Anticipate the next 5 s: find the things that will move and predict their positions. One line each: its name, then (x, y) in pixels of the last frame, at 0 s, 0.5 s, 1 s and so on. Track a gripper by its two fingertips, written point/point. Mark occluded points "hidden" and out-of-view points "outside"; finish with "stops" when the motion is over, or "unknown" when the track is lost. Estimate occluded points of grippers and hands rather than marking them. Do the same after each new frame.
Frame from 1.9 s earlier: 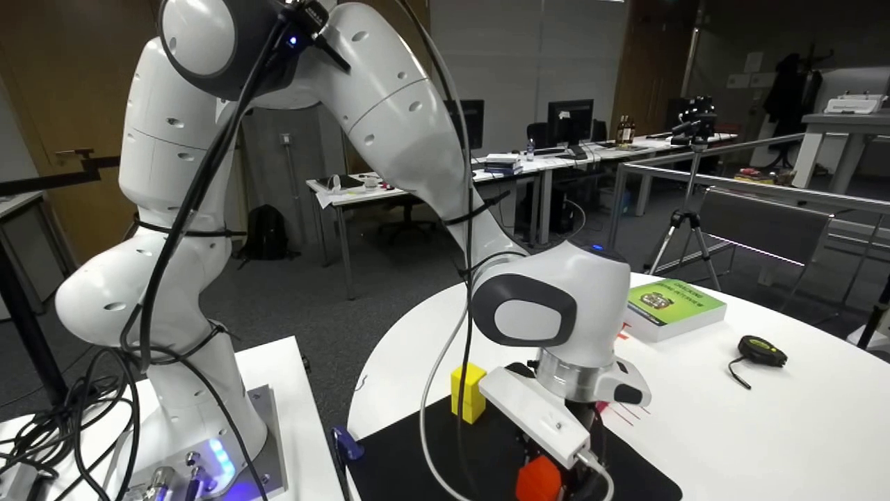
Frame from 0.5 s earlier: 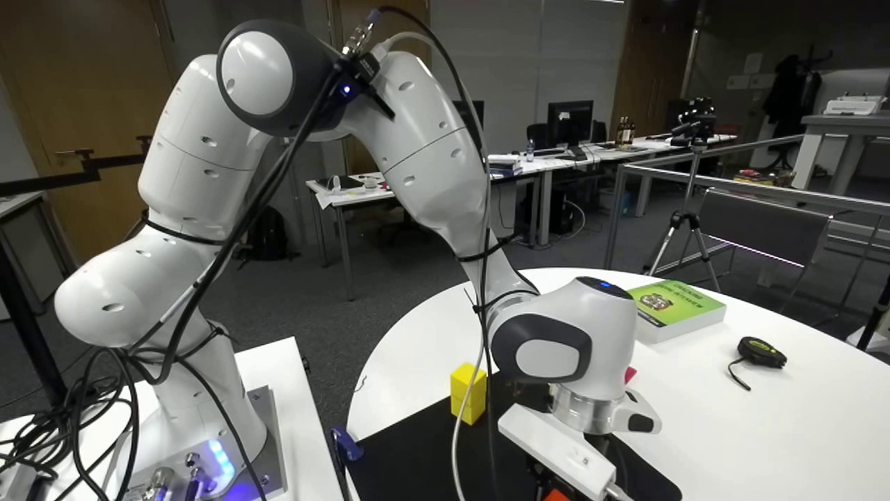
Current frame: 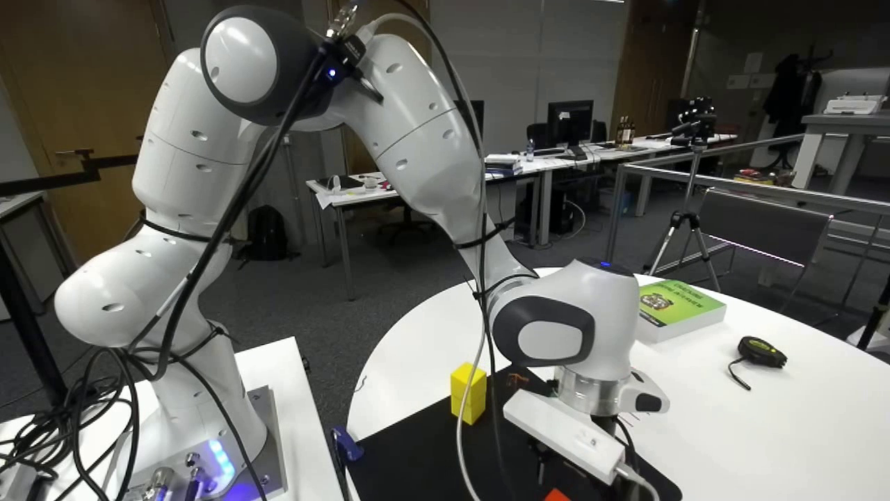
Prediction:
green cube: hidden (566, 408) (566, 408) (566, 408) (566, 408) (566, 408) (566, 408) (566, 408) (548, 421) (522, 441) (495, 461)
gripper: outside/(547, 485) (616, 443)/(558, 416) (588, 388)/(538, 371) (586, 388)/(536, 371) (583, 398)/(534, 380) (592, 403)/(545, 383) (598, 411)/(551, 390) (593, 418)/(551, 399) (586, 419)/(558, 407) (567, 452)/(539, 435) (517, 479)/(489, 458)

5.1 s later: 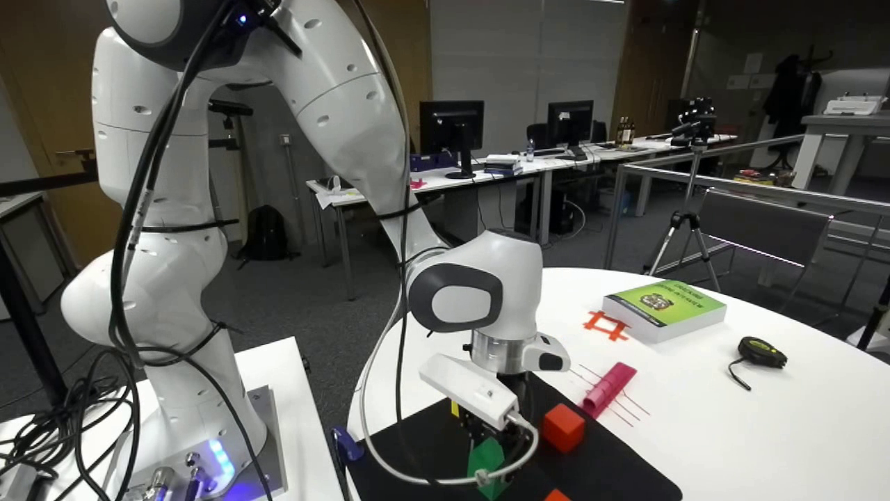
green cube: (488, 466) (475, 473) (470, 477) (471, 478) (475, 479) (477, 484) stops
gripper: (506, 481)/(479, 460) (492, 486)/(466, 465) (486, 488)/(461, 467) (486, 489)/(461, 468) (492, 493)/(466, 473) (505, 493)/(463, 460) (533, 432)/(491, 406) (575, 386)/(531, 367) (581, 414)/(539, 389) (581, 422)/(540, 394) (583, 436)/(543, 406)

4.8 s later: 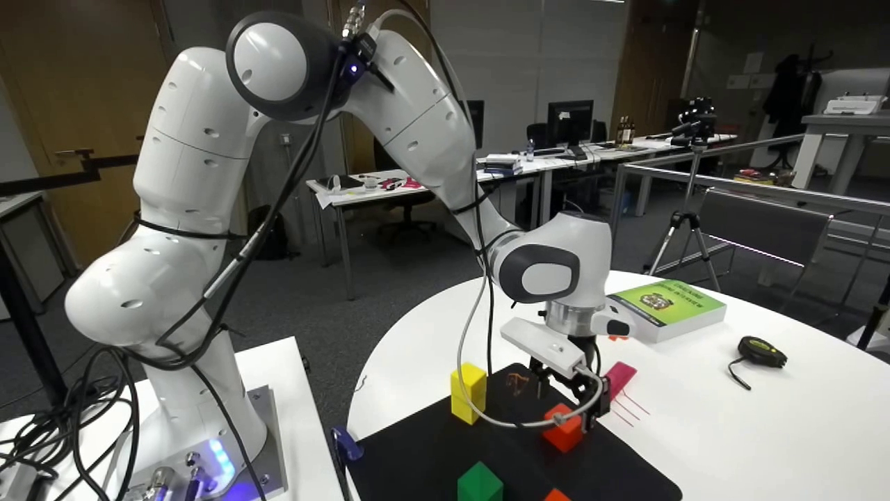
red cube: (563, 429) (563, 429) (566, 428) (569, 428) (579, 434) (594, 451) (559, 469) (552, 471) (557, 478) (556, 486) (553, 492)
gripper: (585, 430)/(544, 401) (579, 438)/(539, 408) (585, 437)/(545, 410) (579, 436)/(553, 420) (594, 434)/(565, 417) (618, 458)/(579, 440) (581, 485)/(543, 463) (569, 487)/(535, 462) (582, 496)/(548, 471) outside/(544, 484) outside/(540, 491)

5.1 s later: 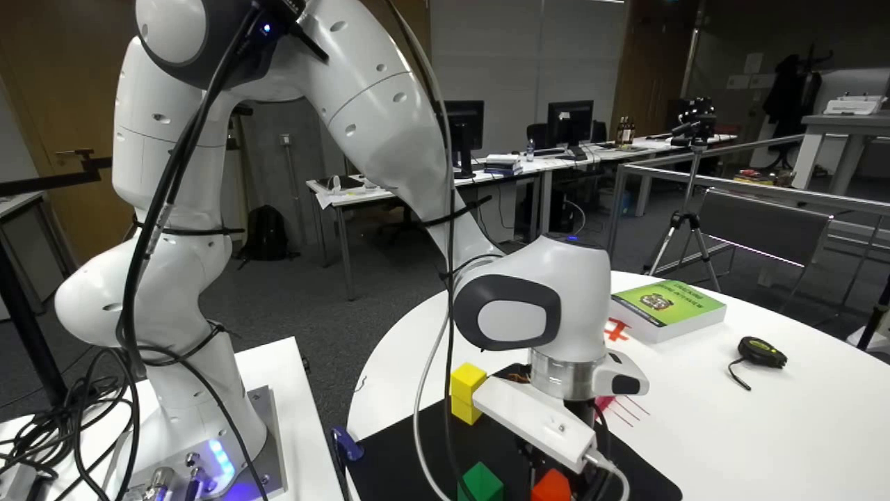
gripper: outside/(540, 491) outside/(541, 490) outside/(546, 485) outside/(554, 486) outside/(553, 486) outside/(545, 488) outside/(532, 478) outside/(542, 468) (612, 460)/(545, 417) (527, 421)/(474, 386) (481, 406)/(435, 373)

